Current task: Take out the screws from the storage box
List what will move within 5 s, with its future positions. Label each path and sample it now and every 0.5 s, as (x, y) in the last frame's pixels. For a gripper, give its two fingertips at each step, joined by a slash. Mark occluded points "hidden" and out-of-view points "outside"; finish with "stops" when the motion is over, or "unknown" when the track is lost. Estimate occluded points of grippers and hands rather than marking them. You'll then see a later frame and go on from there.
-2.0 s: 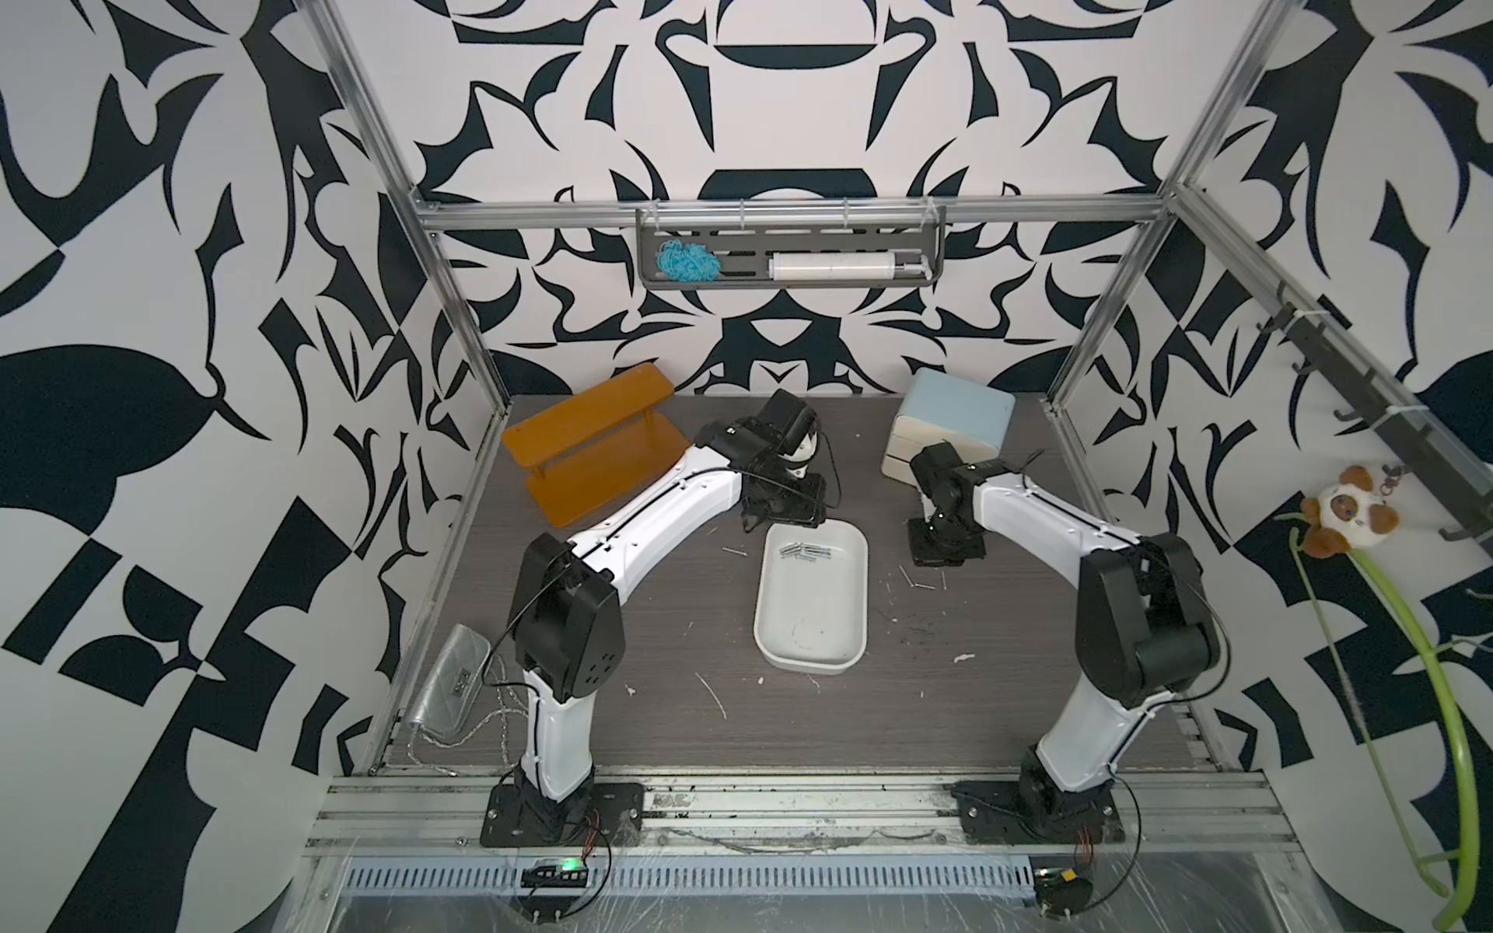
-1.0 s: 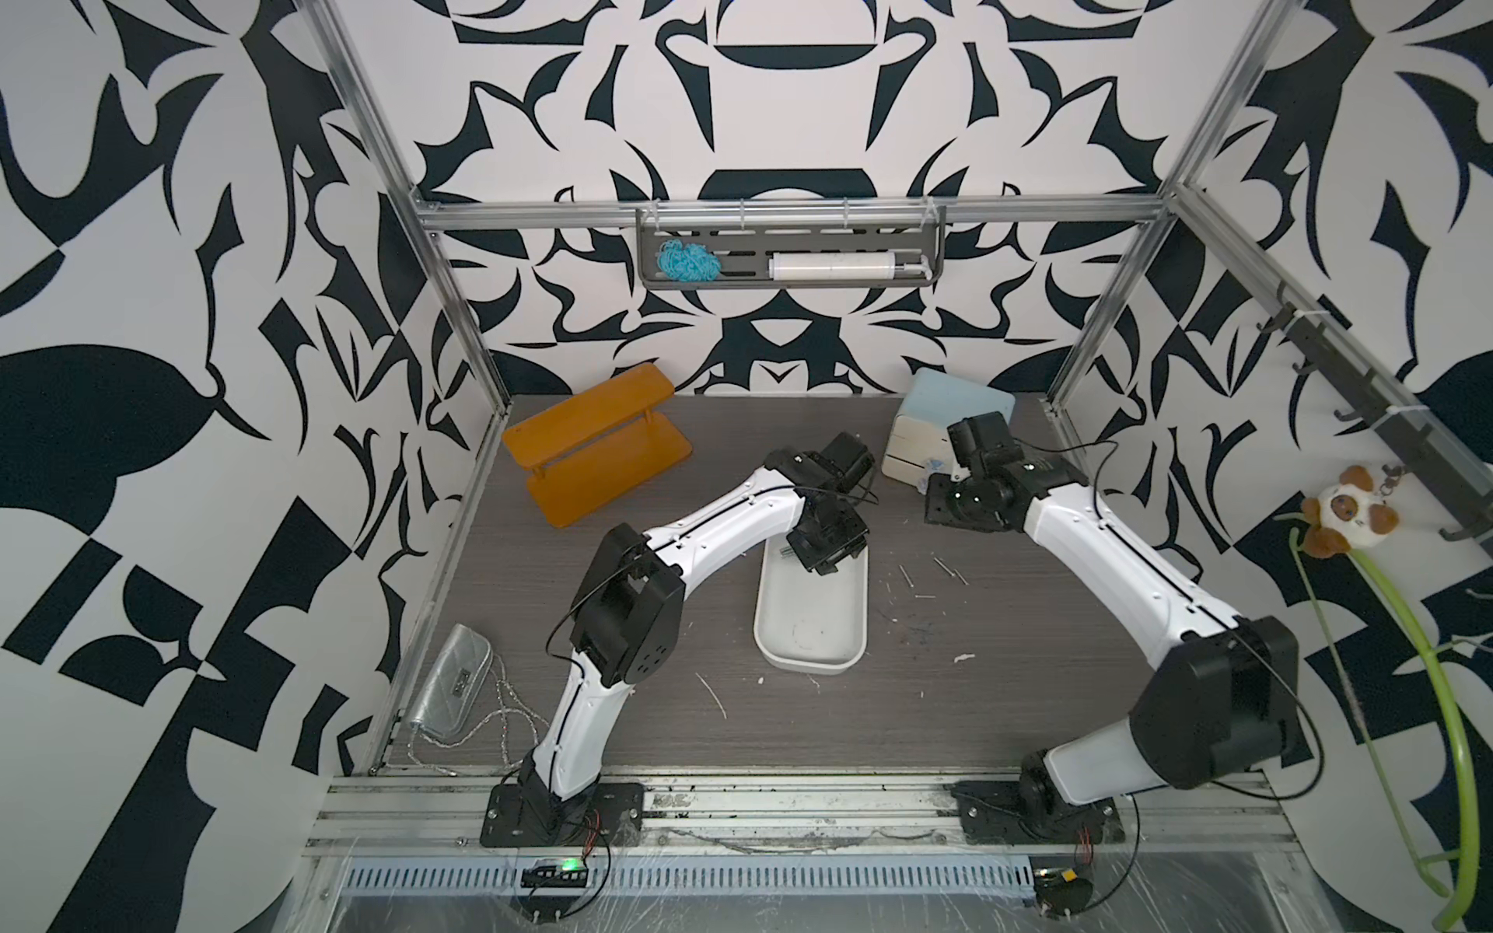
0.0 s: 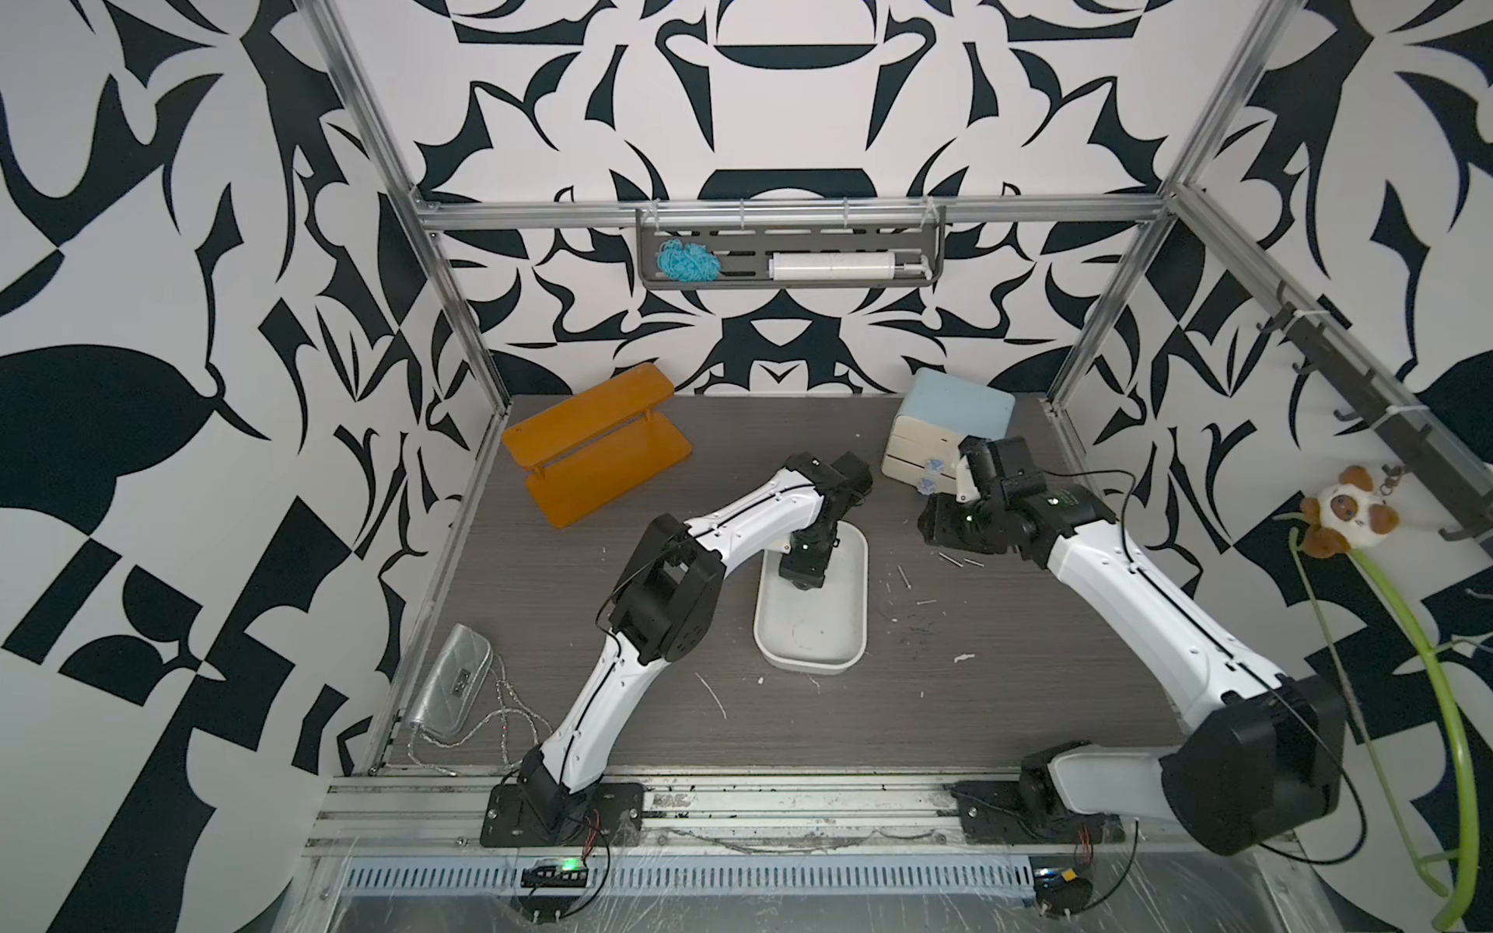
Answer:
small metal screw: hidden hidden hidden (819, 567) (812, 563) (806, 558) hidden hidden hidden hidden (802, 592)
robot's left gripper: (801, 584)/(808, 559) (806, 569)/(810, 552) (812, 570)/(813, 565) (807, 546)/(807, 546) (796, 539)/(820, 507) (625, 541)/(654, 490) (620, 579)/(656, 537) (631, 577)/(669, 538) (633, 567)/(671, 529) (638, 565)/(675, 527) (646, 551)/(682, 513)
robot's right gripper: (919, 522)/(946, 527) (916, 527)/(944, 531) (916, 527)/(944, 532) (916, 529)/(943, 533) (875, 530)/(907, 528) (825, 551)/(840, 543) (792, 544)/(806, 535) (800, 572)/(813, 563) (794, 565)/(805, 558) (801, 558)/(802, 558) (839, 516)/(854, 509)

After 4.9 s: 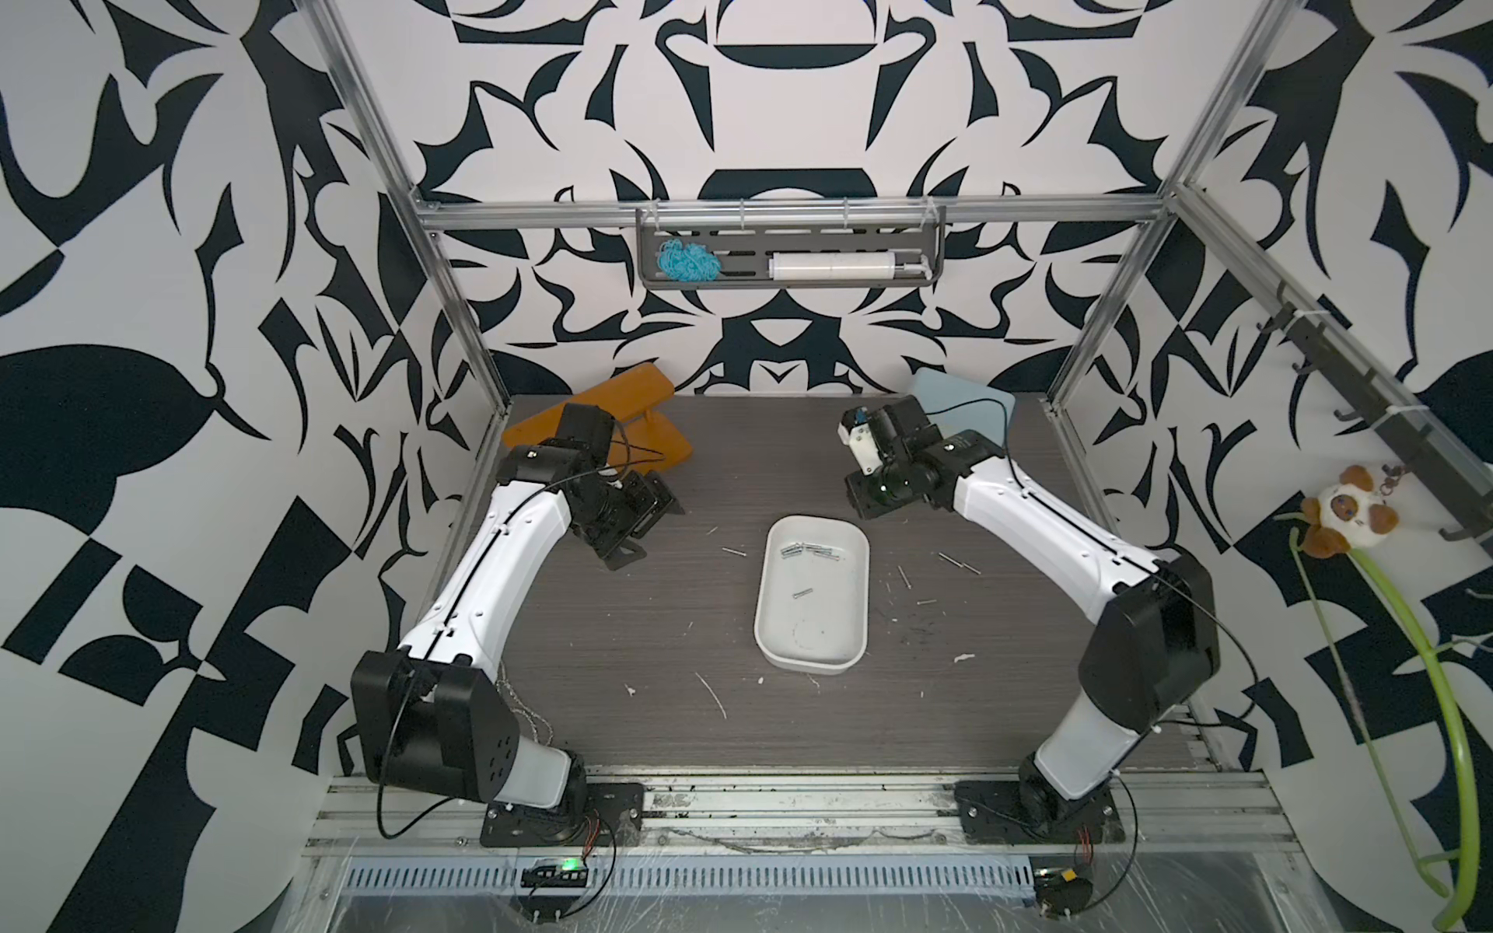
small metal screw: (802, 592) hidden (835, 611) (835, 611) hidden hidden hidden hidden hidden hidden (942, 590)
robot's left gripper: (644, 551)/(681, 513) (653, 546)/(689, 508) (663, 540)/(697, 504) (671, 517)/(707, 487) stops
robot's right gripper: (847, 501)/(860, 495) (810, 612)/(826, 585) (786, 592)/(806, 589) (792, 595)/(816, 597) (797, 609)/(827, 614) (816, 607)/(843, 614) (824, 610)/(824, 610) (836, 544)/(836, 545) (950, 590)/(950, 590) (921, 544)/(951, 552) (798, 507)/(808, 497)

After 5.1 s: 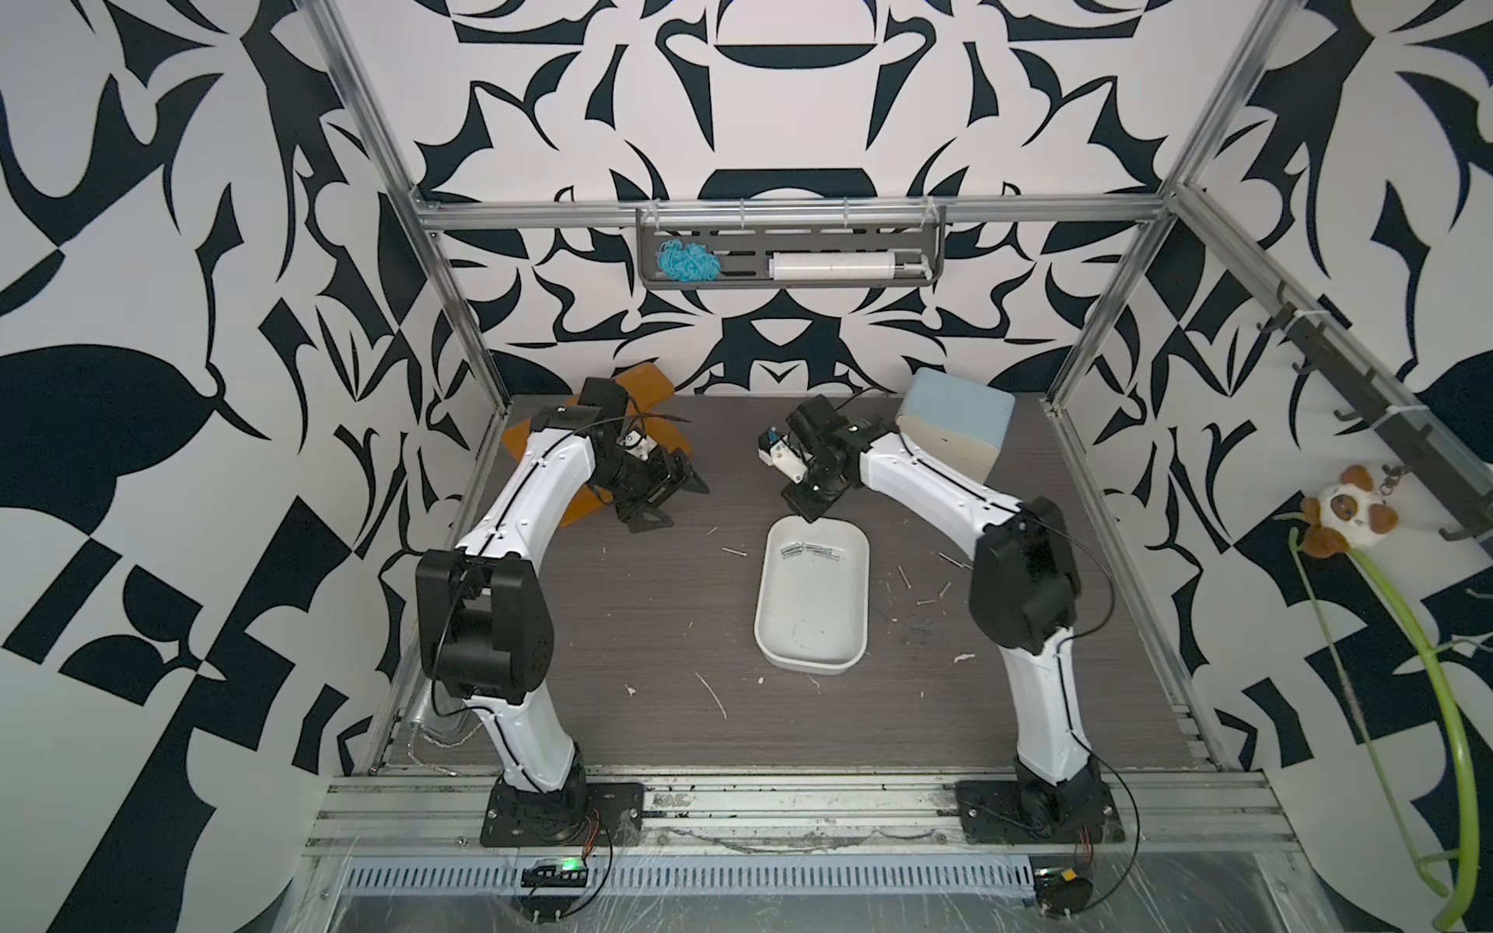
white plastic storage box: (812, 595) (763, 573) stops
small metal screw: (821, 553) (796, 574) hidden hidden hidden (782, 579) (793, 583) hidden hidden (802, 553) (802, 553)
robot's left gripper: (672, 522)/(705, 493) (670, 522)/(704, 493) (665, 552)/(698, 525) (665, 550)/(697, 525) (662, 549)/(694, 523) (657, 548)/(688, 521) (656, 549)/(687, 520) (653, 553)/(684, 524) (653, 555)/(684, 525) (653, 550)/(685, 522) (708, 540)/(745, 521)
robot's right gripper: (794, 511)/(803, 503) (806, 519)/(819, 506) (757, 550)/(776, 538) (744, 564)/(764, 555) (766, 557)/(777, 541) (776, 565)/(784, 550) (768, 563)/(774, 546) (771, 567)/(772, 566) (772, 555)/(772, 555) (890, 505)/(890, 505) (891, 545)/(914, 540)

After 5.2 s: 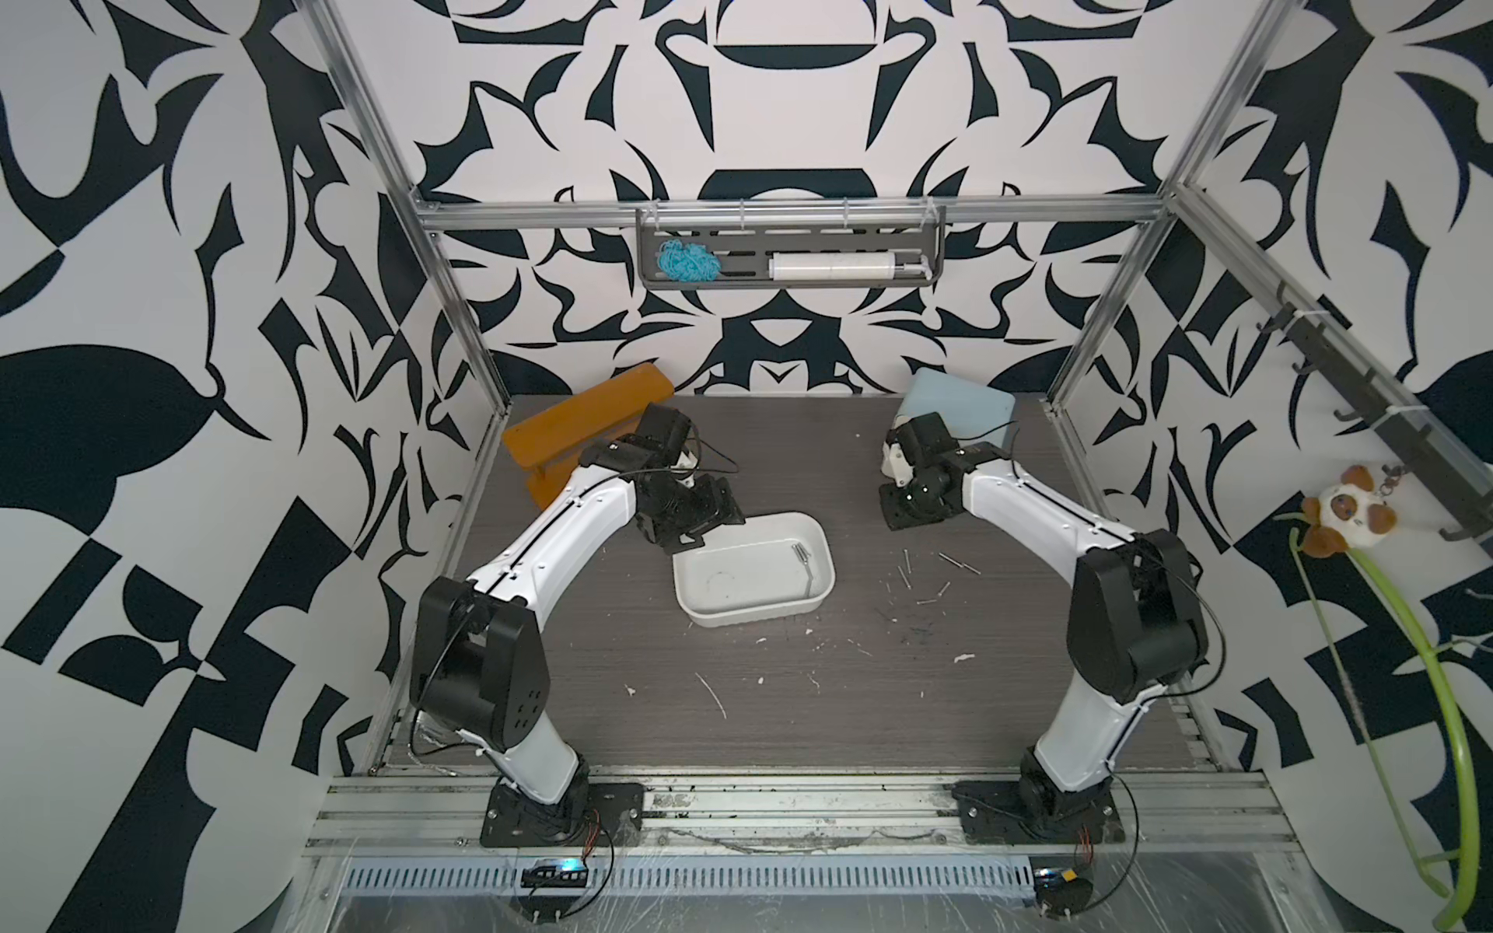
small metal screw: (800, 553) hidden hidden hidden hidden hidden hidden hidden (917, 564) stops
robot's left gripper: (703, 540)/(741, 520) (648, 512)/(680, 481) (648, 521)/(679, 491) (644, 521)/(675, 492) (643, 521)/(674, 492) (643, 522)/(674, 492) (643, 522)/(674, 492) (643, 520)/(673, 490) (643, 520)/(673, 490) (631, 515)/(666, 490) (626, 519)/(662, 497)
robot's right gripper: (885, 517)/(903, 514) (764, 527)/(776, 522) (778, 551)/(793, 546) (782, 562)/(798, 556) (782, 563)/(799, 557) (786, 561)/(786, 561) (791, 508)/(791, 508) (918, 557)/(918, 557) (887, 526)/(913, 526) (760, 535)/(777, 530) (785, 555)/(805, 550)

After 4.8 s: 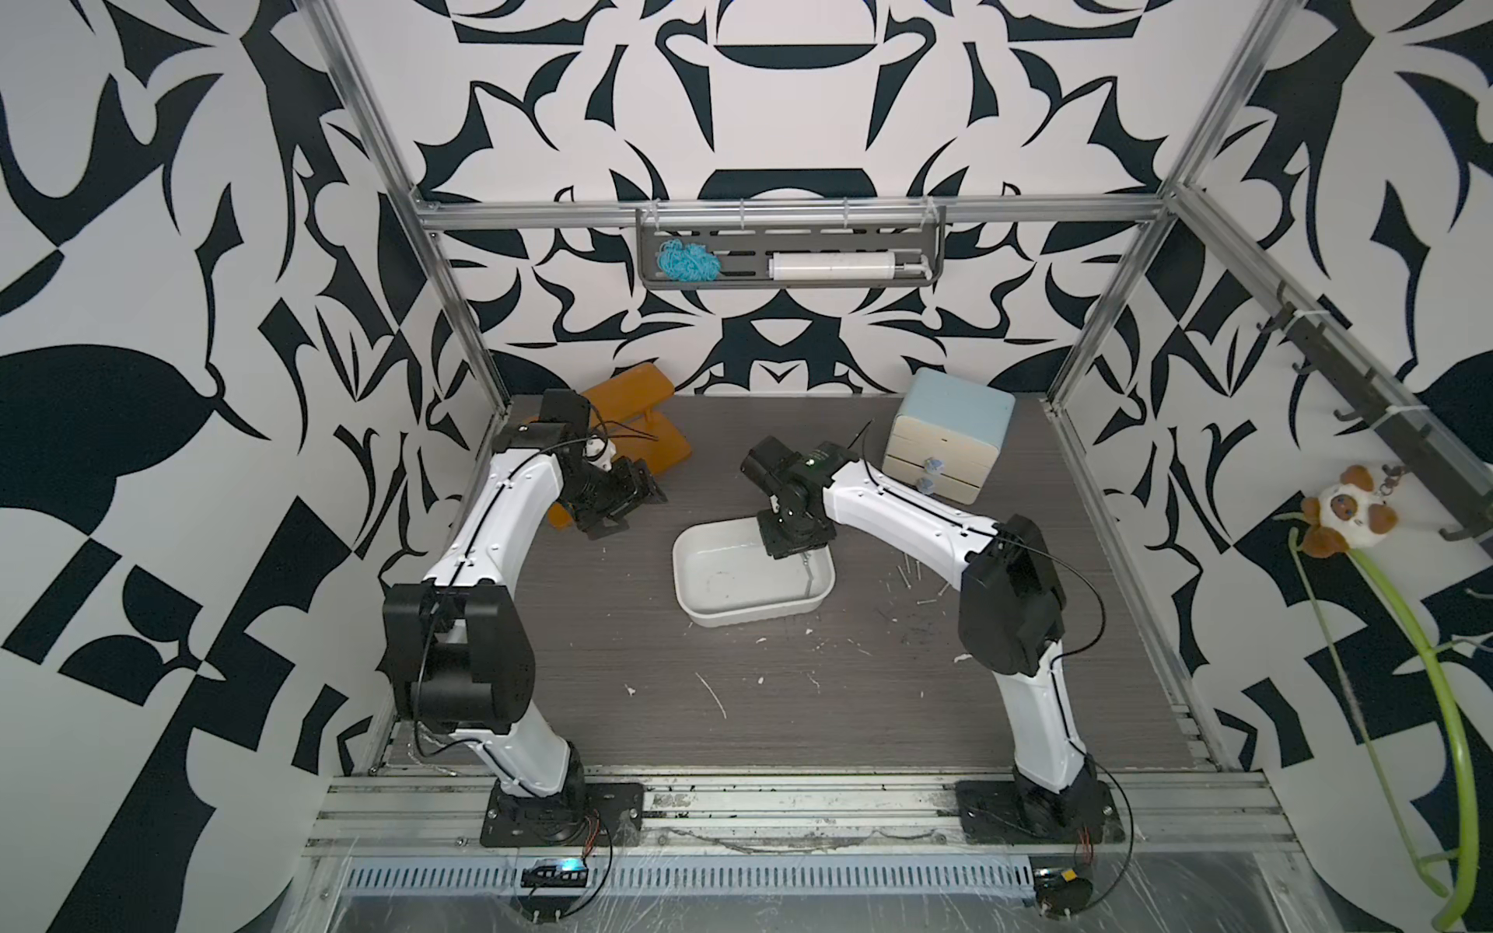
small metal screw: (805, 560) hidden hidden hidden hidden (907, 557) stops
robot's right gripper: (778, 549)/(798, 544) (794, 579)/(814, 575) (794, 568)/(810, 566) (798, 563)/(798, 563) (861, 497)/(861, 497) (914, 559)/(922, 559) (798, 475)/(807, 473) (768, 533)/(774, 521) (774, 544)/(778, 530) stops

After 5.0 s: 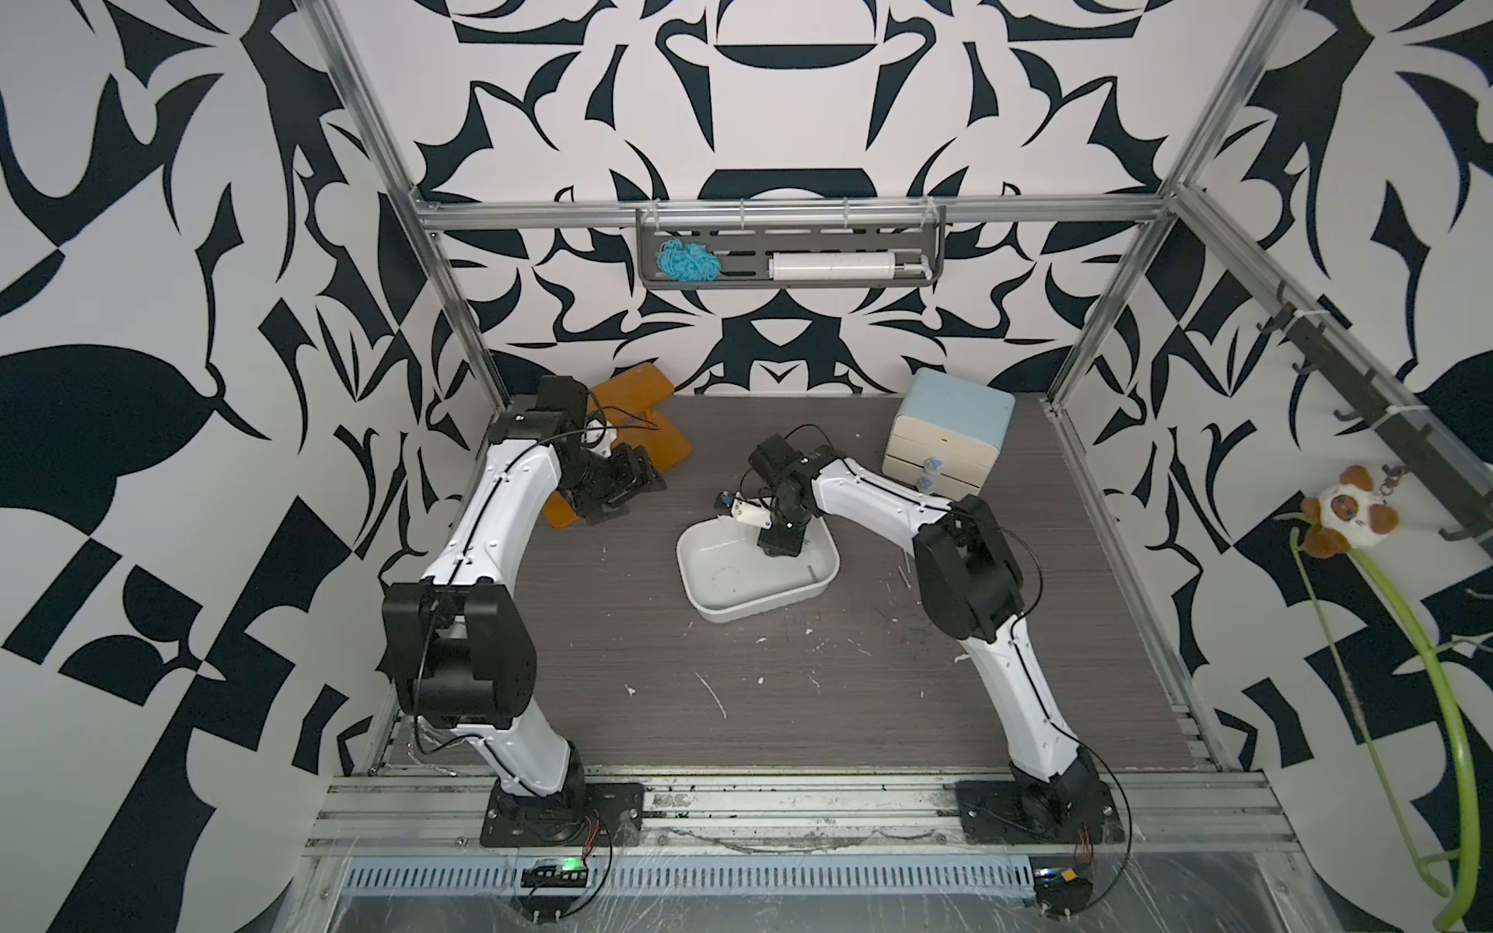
small metal screw: hidden hidden (800, 550) hidden hidden hidden hidden hidden hidden hidden (936, 560)
robot's left gripper: (627, 509)/(663, 488) (627, 513)/(663, 492) (624, 510)/(660, 489) (617, 534)/(654, 512) stops
robot's right gripper: (771, 553)/(775, 535) (770, 557)/(773, 548) (766, 535)/(782, 530) (759, 538)/(777, 542) (788, 553)/(808, 554) (803, 557)/(821, 556) (805, 554)/(807, 554) (807, 532)/(809, 532) (934, 551)/(936, 552) (927, 564)/(946, 567) (811, 483)/(825, 478)

